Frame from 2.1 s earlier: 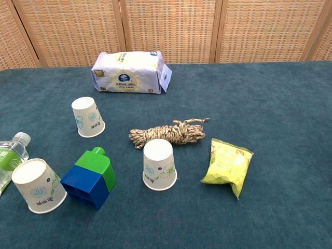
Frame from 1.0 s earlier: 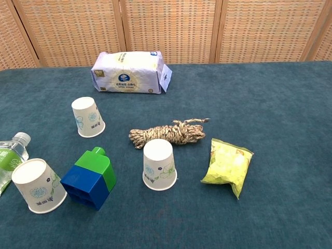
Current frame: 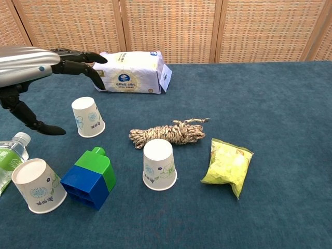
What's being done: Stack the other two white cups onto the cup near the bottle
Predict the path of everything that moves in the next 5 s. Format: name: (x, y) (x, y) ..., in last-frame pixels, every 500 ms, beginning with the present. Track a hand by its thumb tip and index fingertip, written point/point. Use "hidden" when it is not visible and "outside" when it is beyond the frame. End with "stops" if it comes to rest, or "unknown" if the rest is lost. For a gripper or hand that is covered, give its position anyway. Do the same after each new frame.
white paper cup with flower print: (159, 164) (159, 164) (159, 164) (159, 164) (159, 161) (156, 130) (104, 82) (38, 112) (9, 148) (15, 157) (24, 170)
left robot hand: (65, 132)/(104, 89) (107, 143)/(140, 108) (131, 153)/(163, 121) (143, 158)/(170, 133) (147, 158)/(167, 137) (140, 127)/(162, 103) (78, 75)/(108, 47) (18, 106)/(39, 78) (0, 143)/(6, 116) (0, 152)/(16, 126) (1, 153)/(34, 120)

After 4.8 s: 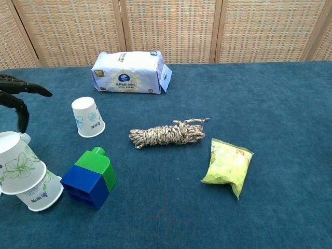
white paper cup with flower print: (17, 163) (37, 183) stops
white paper cup with flower print: (88, 117) (88, 117) (88, 117) (88, 117) (88, 117) (87, 117) (89, 103) (52, 87) (13, 128) (6, 149) (17, 157)
left robot hand: (0, 158)/(22, 132) (3, 143)/(58, 95) (33, 107)/(67, 72) (62, 105)/(84, 80) (72, 111)/(89, 91) (74, 115)/(85, 97) (72, 100)/(85, 80) (22, 79)/(49, 55) (0, 119)/(9, 93) (0, 143)/(3, 118) (0, 152)/(15, 127)

